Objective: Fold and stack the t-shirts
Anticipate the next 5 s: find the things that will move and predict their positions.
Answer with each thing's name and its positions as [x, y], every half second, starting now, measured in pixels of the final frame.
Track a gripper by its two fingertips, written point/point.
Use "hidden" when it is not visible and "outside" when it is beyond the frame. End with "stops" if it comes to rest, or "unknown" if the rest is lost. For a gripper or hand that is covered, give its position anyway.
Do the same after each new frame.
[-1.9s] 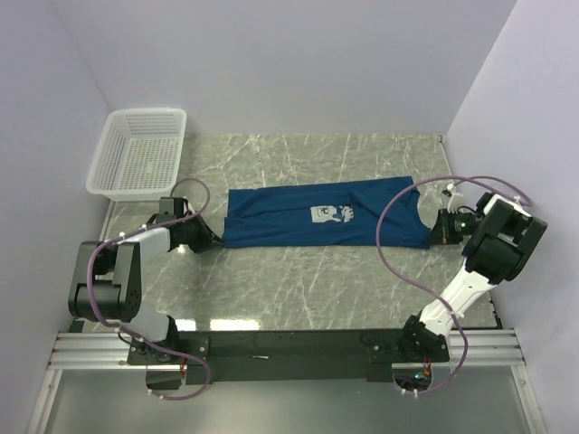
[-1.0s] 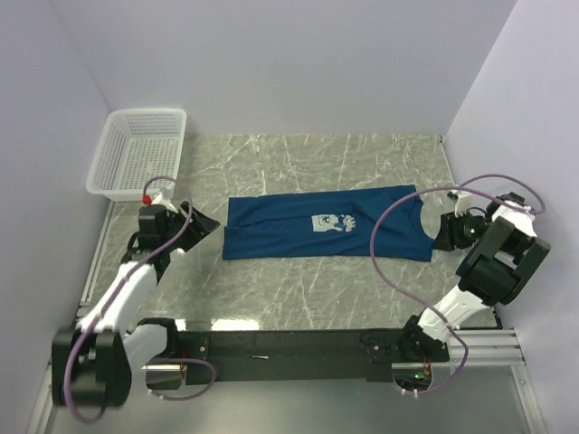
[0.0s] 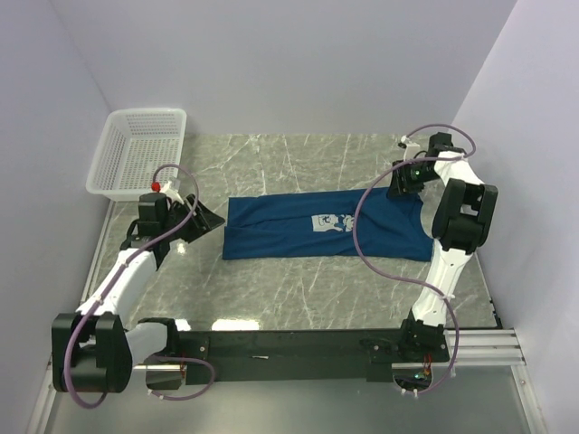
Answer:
robot's left gripper: [211, 227]/[223, 220] [210, 233]/[222, 226] [209, 235]/[221, 227] [209, 235]/[221, 227] [227, 198]/[241, 192] [227, 203]/[239, 200] [229, 206]/[237, 204] [233, 202]/[233, 202] [229, 198]/[229, 198] stops
robot's right gripper: [386, 196]/[395, 195] [387, 200]/[390, 199] [392, 197]/[392, 197] [397, 194]/[400, 194] [387, 192]/[406, 185] [372, 222]/[386, 213] [372, 222]/[387, 213] [375, 221]/[391, 213] [397, 206]/[419, 206] [405, 198]/[418, 201] [407, 201]/[413, 203]

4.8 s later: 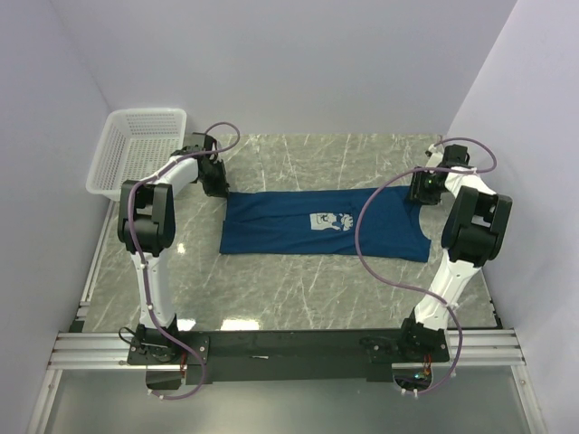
robot's left gripper: [230, 196]/[230, 196] [229, 196]/[229, 196] [230, 193]/[230, 193] [231, 193]/[231, 193] [226, 191]/[226, 191] [224, 185]/[229, 182] [271, 166]/[284, 172] [253, 179]/[266, 183] [182, 177]/[203, 174] [168, 203]/[195, 198] [187, 205]/[211, 202]
robot's right gripper: [405, 201]/[415, 203] [414, 204]/[414, 204] [412, 201]/[416, 202] [411, 202]/[412, 202] [414, 202]/[414, 202] [413, 200]/[420, 202] [382, 232]/[394, 216] [353, 263]/[354, 245] [306, 263]/[304, 247] [274, 247]/[274, 238] [277, 255]/[277, 255]

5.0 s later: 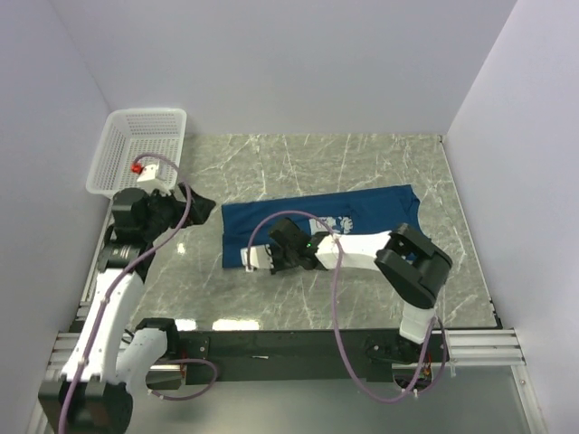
blue t-shirt with white print: [324, 227] [317, 241] [312, 253] [311, 252] [286, 228] [272, 216] [270, 214] [273, 217] [294, 234] [303, 236] [303, 236]
robot's left gripper: [190, 205]/[214, 202] [262, 194]/[280, 195] [308, 210]/[323, 214] [321, 215]/[321, 215] [293, 192]/[293, 192] [247, 181]/[259, 177] [158, 161]/[189, 153] [166, 217]/[193, 205] [208, 247]/[227, 235] [248, 280]/[270, 271] [249, 322]/[267, 312]
robot's right gripper: [278, 258]/[278, 258] [297, 298]/[289, 279] [364, 248]/[372, 229] [372, 245]/[382, 229] [374, 246]/[384, 231] [352, 267]/[355, 244] [277, 278]/[268, 258] [267, 275]/[267, 275] [324, 292]/[324, 292] [349, 285]/[346, 262] [337, 307]/[331, 284]

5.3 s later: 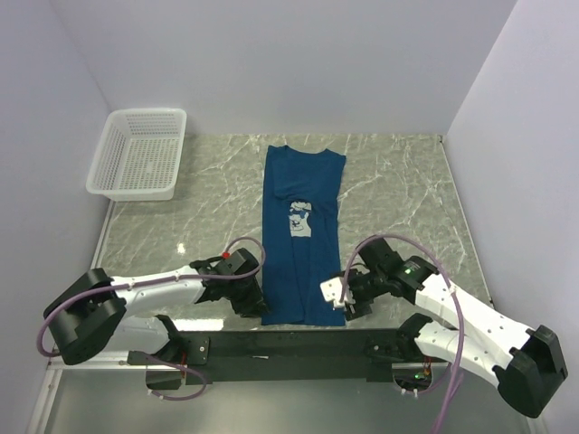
blue t-shirt with white print: [303, 236] [303, 236] [303, 233] [301, 215] [300, 202] stops
robot's left gripper: [263, 314]/[269, 311] [268, 313]/[268, 313] [269, 312]/[269, 312] [271, 234]/[271, 234] [265, 201]/[265, 201] [270, 195]/[270, 195] [270, 192]/[274, 187] [245, 197]/[257, 191] [256, 244]/[268, 240] [258, 244]/[270, 240] [267, 241]/[267, 241]
robot's right gripper: [341, 313]/[333, 291] [341, 327]/[331, 313] [333, 317]/[333, 317] [329, 245]/[329, 245] [324, 211]/[324, 211] [328, 204]/[328, 204] [328, 200]/[332, 195] [329, 232]/[336, 225] [321, 250]/[329, 248] [320, 249]/[324, 249] [328, 246]/[328, 246]

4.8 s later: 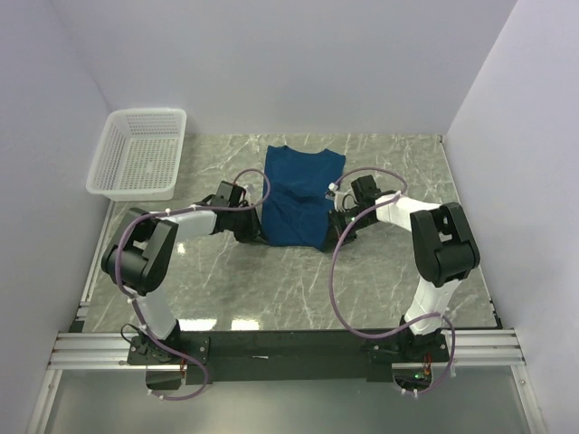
blue t-shirt with white print: [301, 198] [302, 200] [298, 210] [296, 213] [296, 213] [296, 213] [297, 214] [295, 220] stops
robot's left gripper: [267, 241]/[268, 240] [265, 242]/[265, 242] [264, 258]/[264, 258] [261, 263]/[267, 261] [257, 264]/[266, 261] [263, 269]/[266, 268] [265, 264]/[265, 264] [260, 281]/[266, 279] [257, 228]/[267, 225] [261, 219]/[270, 217] [269, 221]/[269, 221]
robot's right gripper: [322, 249]/[322, 249] [341, 243]/[341, 243] [345, 239]/[345, 239] [347, 240]/[356, 233] [326, 263]/[333, 254] [330, 260]/[330, 260] [343, 246]/[344, 246] [333, 258]/[337, 253] [346, 240]/[354, 233] [343, 238]/[350, 231] [330, 215]/[340, 213]

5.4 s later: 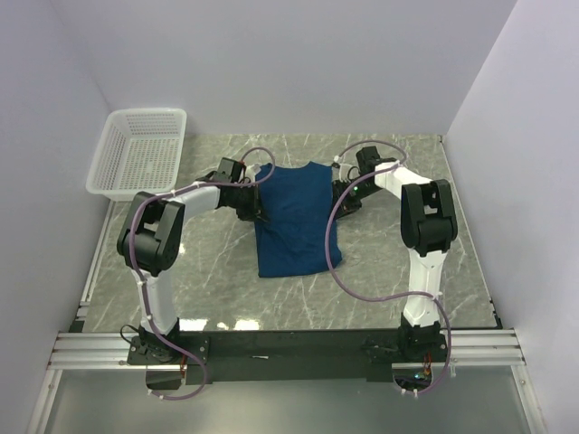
blue t-shirt with white print: [296, 221] [294, 218] [293, 215] [296, 219] [305, 229] [308, 231] [307, 231] [313, 223] [319, 213] stops
robot's left gripper: [270, 221]/[270, 221] [265, 214]/[265, 214] [257, 208]/[257, 208] [258, 215]/[258, 215] [259, 233]/[259, 233] [256, 245]/[261, 243] [244, 224]/[251, 223] [228, 223]/[238, 223] [238, 229]/[247, 227] [258, 231]/[268, 226] [267, 224]/[276, 219]
robot's right gripper: [328, 219]/[330, 219] [330, 207]/[330, 207] [322, 195]/[322, 195] [329, 211]/[329, 211] [332, 228]/[332, 228] [357, 230]/[371, 225] [361, 224]/[375, 225] [361, 190]/[361, 190] [349, 163]/[356, 162] [347, 182]/[361, 174] [341, 213]/[351, 211]

